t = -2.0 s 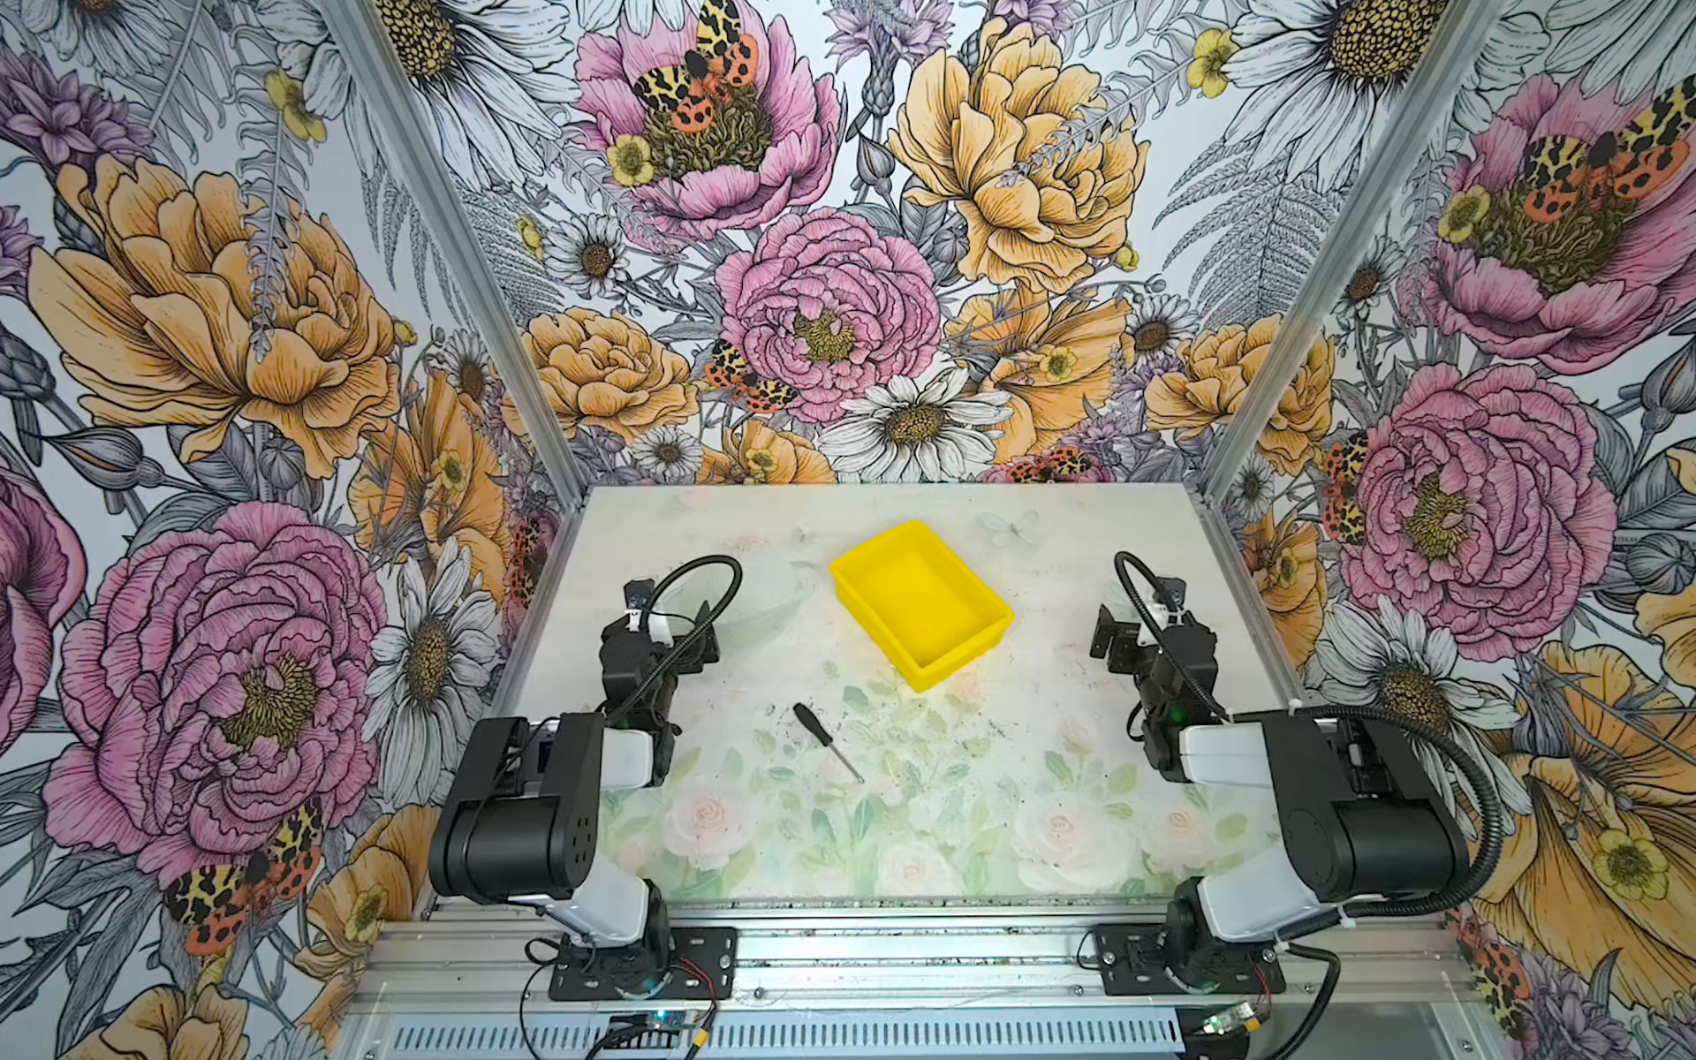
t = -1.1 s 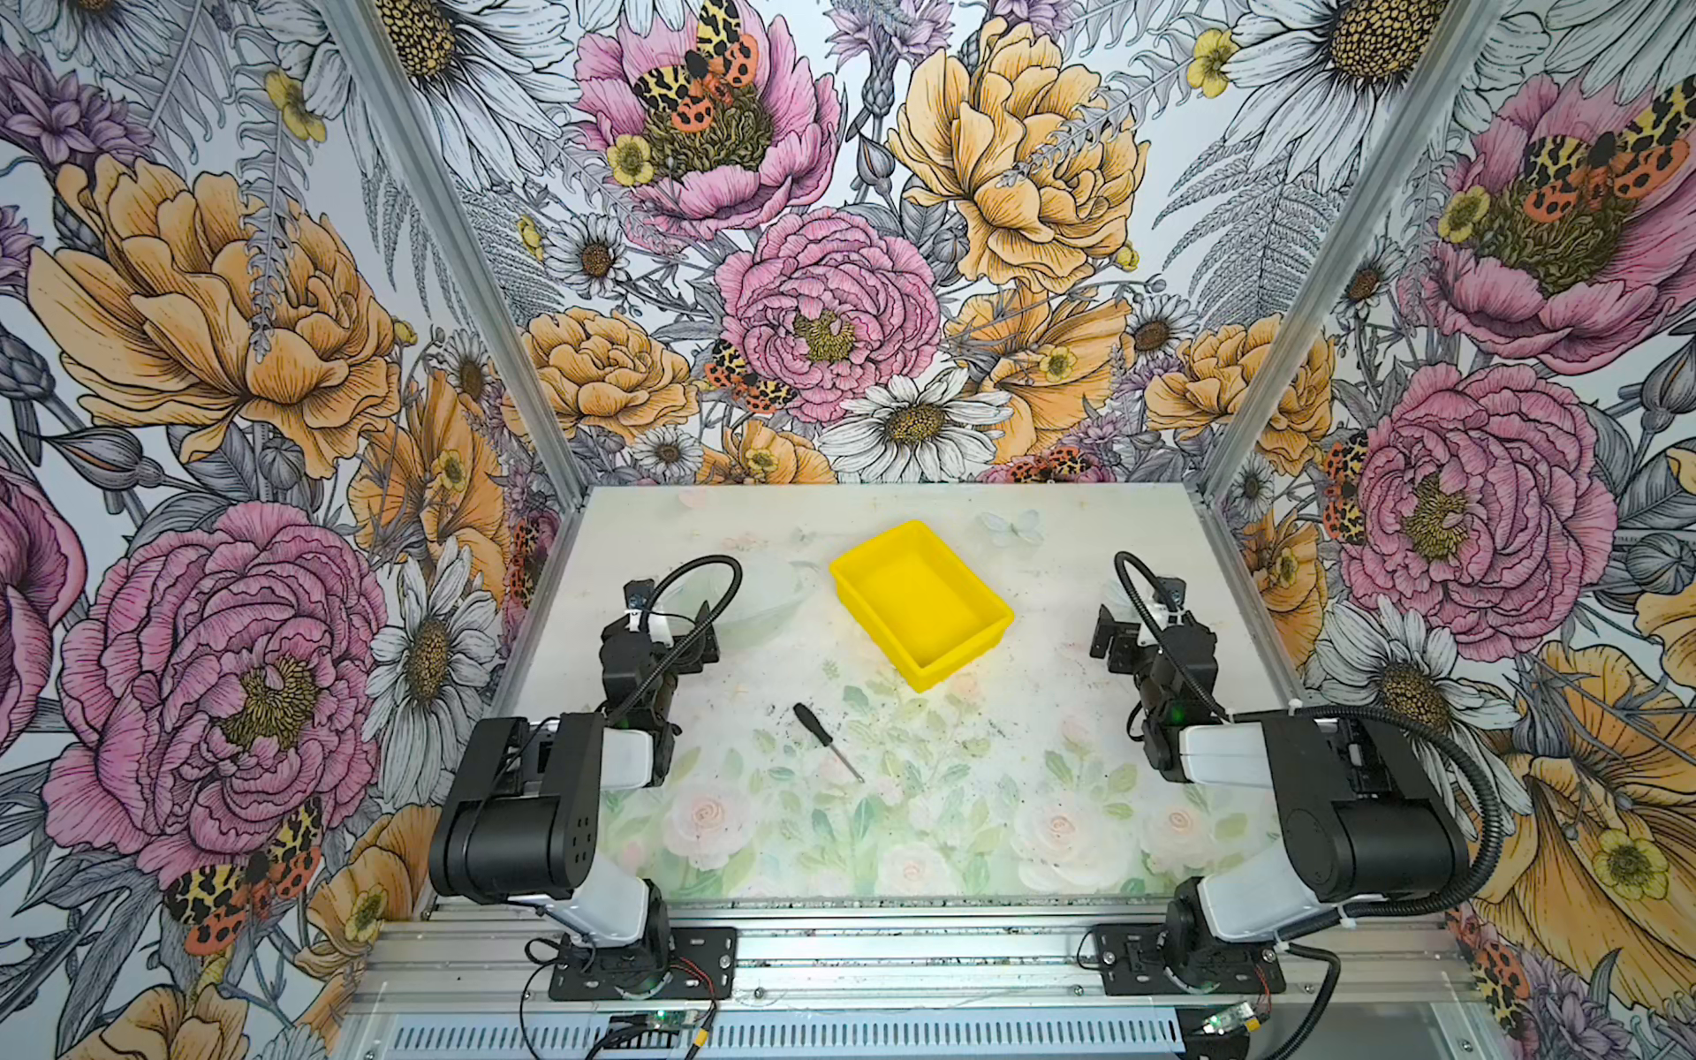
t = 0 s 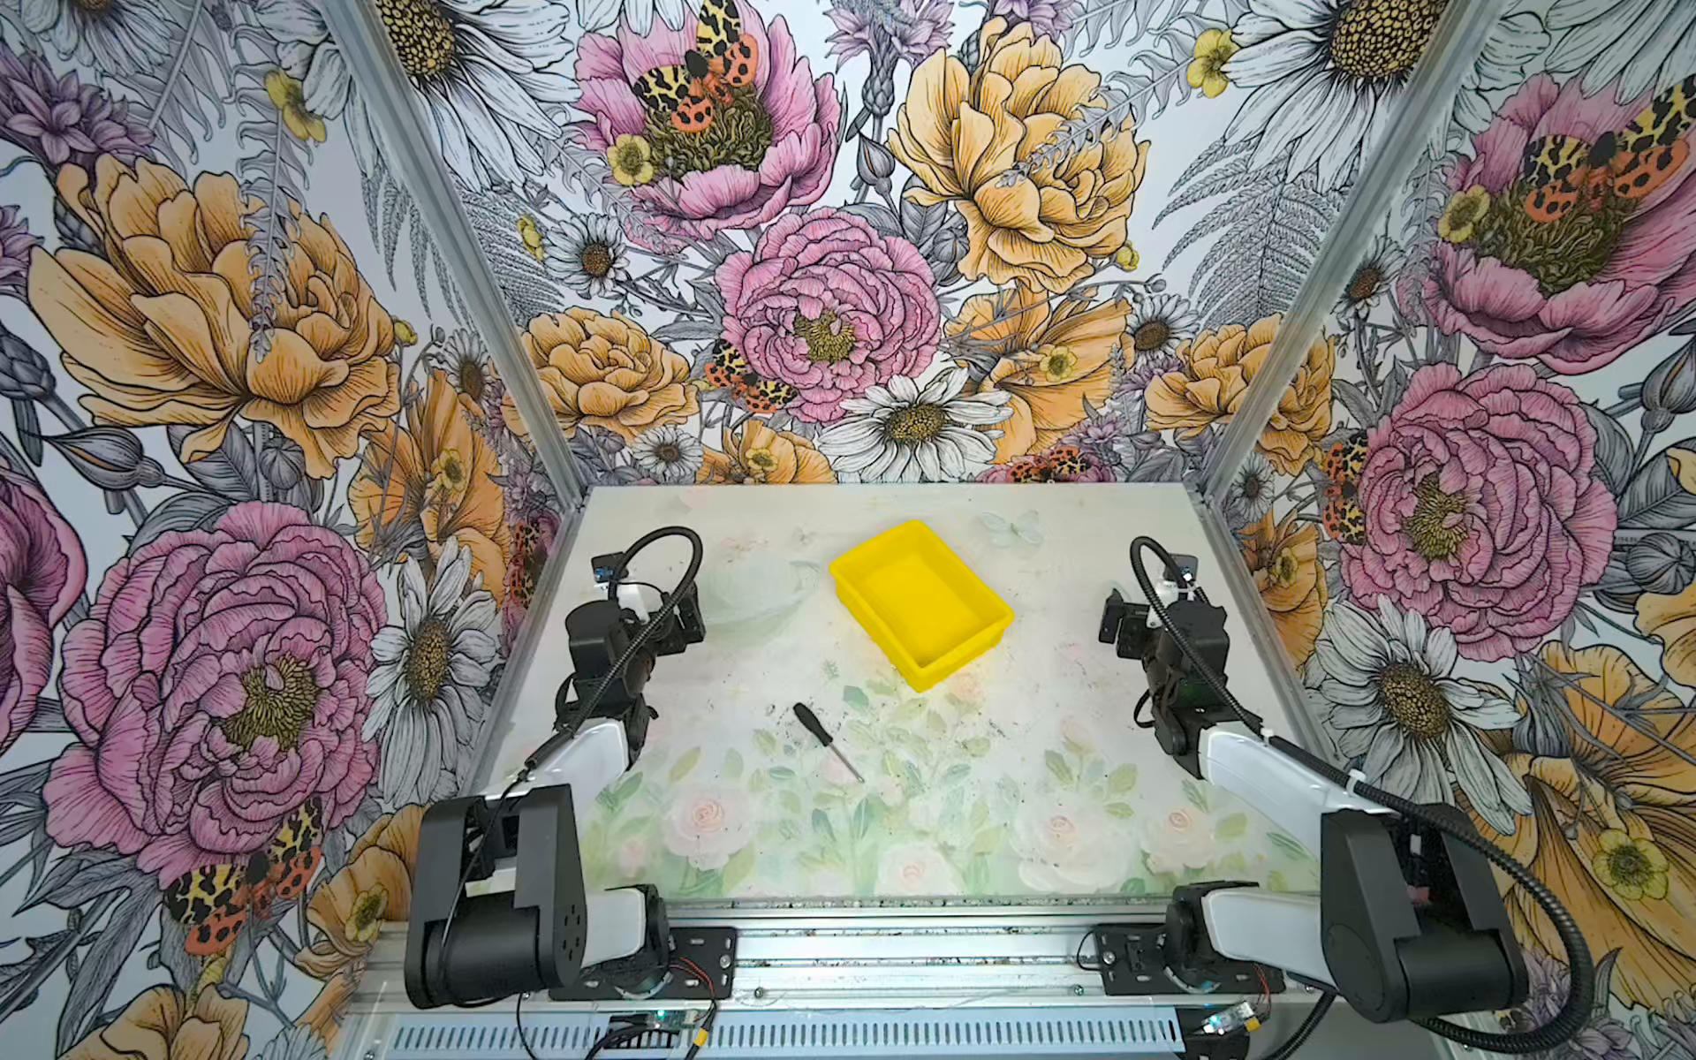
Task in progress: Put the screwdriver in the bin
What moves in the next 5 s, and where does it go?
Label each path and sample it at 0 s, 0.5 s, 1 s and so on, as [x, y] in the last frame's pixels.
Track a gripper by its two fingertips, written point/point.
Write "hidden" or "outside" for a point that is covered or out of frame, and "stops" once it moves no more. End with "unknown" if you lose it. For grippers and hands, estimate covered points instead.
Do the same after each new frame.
left gripper: [649, 607]/[700, 612] [662, 612]/[705, 631] [700, 631]/[739, 655] [742, 657]/[774, 686] [793, 695]/[816, 726] [828, 708]/[799, 740] [829, 716]/[796, 741] [827, 720]/[802, 739] [827, 725]/[809, 737] [830, 723]/[814, 734] [847, 708]/[831, 719]
right gripper: [1105, 617]/[1153, 612] [1113, 620]/[1150, 607] [1096, 639]/[1119, 609] [1073, 661]/[1085, 620] [1047, 695]/[1051, 649] [1041, 707]/[1039, 660] [1037, 710]/[1029, 665] [1034, 702]/[1024, 657] stops

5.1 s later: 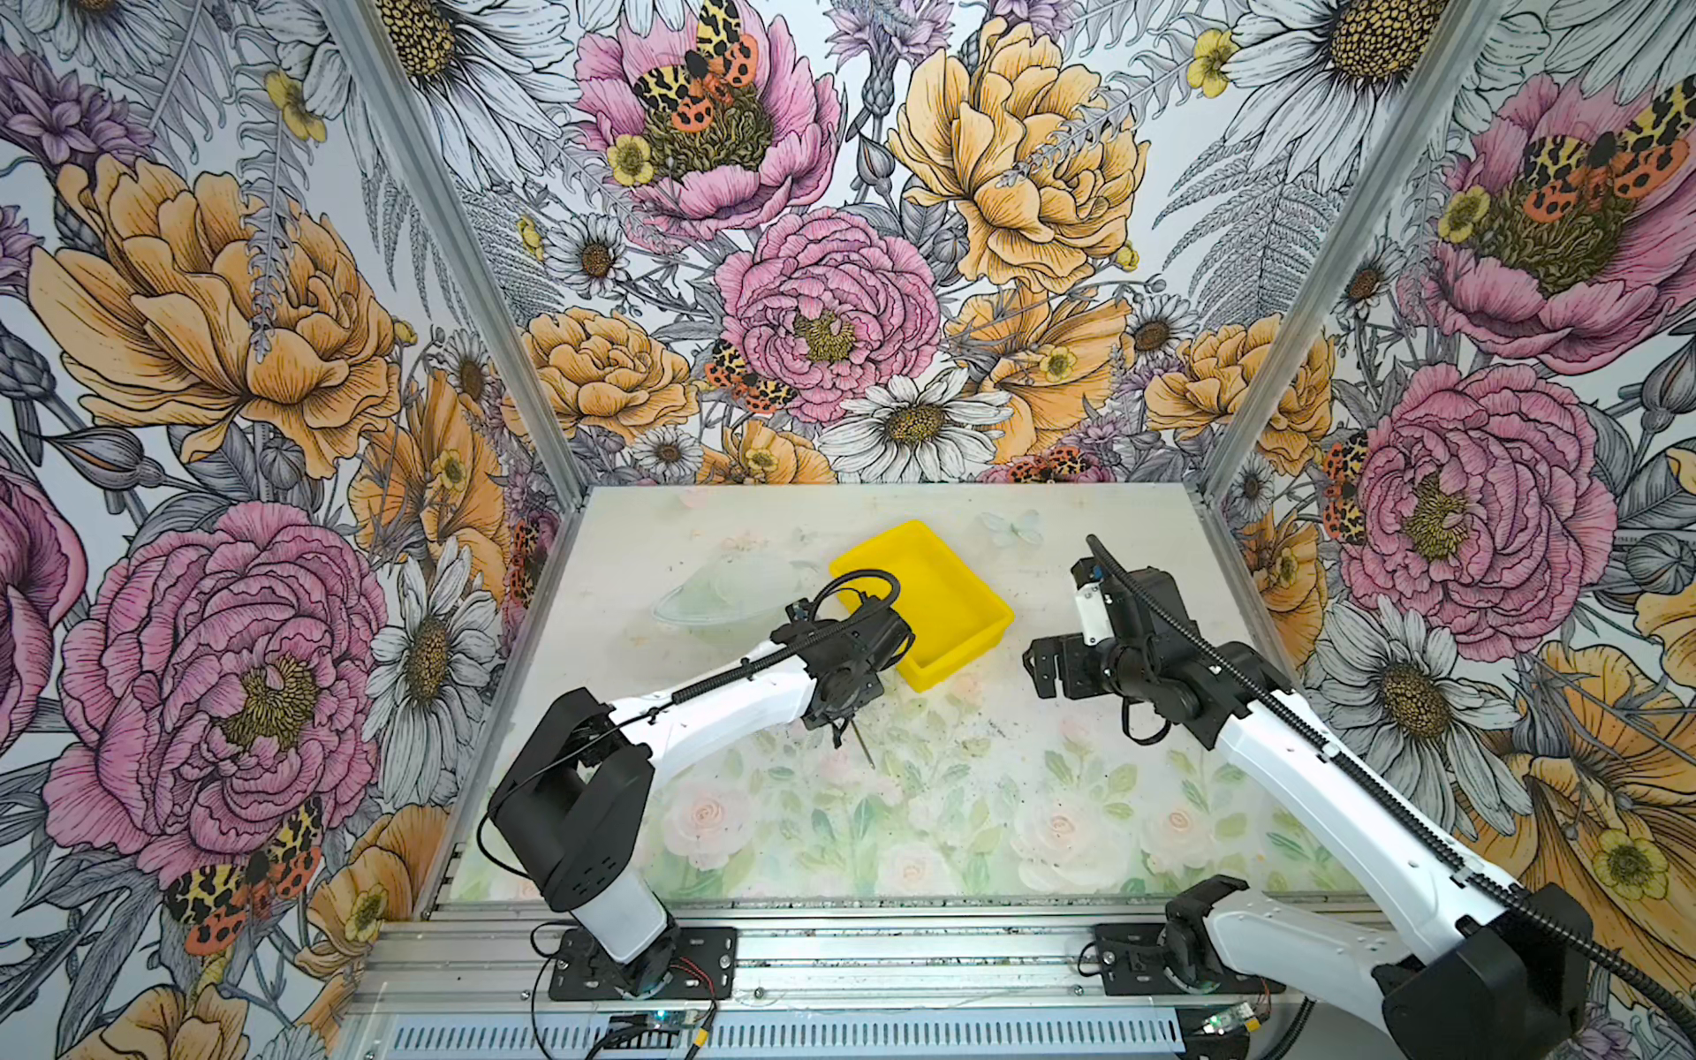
black-handled screwdriver: [851, 723] [888, 637] [904, 604] [904, 612] [911, 610] stops
left gripper: [851, 705]/[835, 715] [888, 619]/[872, 629] [904, 588]/[888, 596] [904, 596]/[888, 604] [914, 592]/[893, 609] [924, 589]/[898, 614] [919, 581]/[890, 606] [841, 603]/[837, 627] [714, 661]/[750, 678] [655, 681]/[705, 690] [650, 664]/[700, 669]
right gripper: [1039, 694]/[1028, 649] [1044, 690]/[1033, 645] [1047, 689]/[1035, 644] [1044, 692]/[1031, 647] [1044, 692]/[1031, 647] [1044, 692]/[1031, 647] [1049, 687]/[1040, 640] [1063, 675]/[1067, 628] [1082, 664]/[1098, 623] [1096, 660]/[1120, 629] [1105, 660]/[1141, 643]

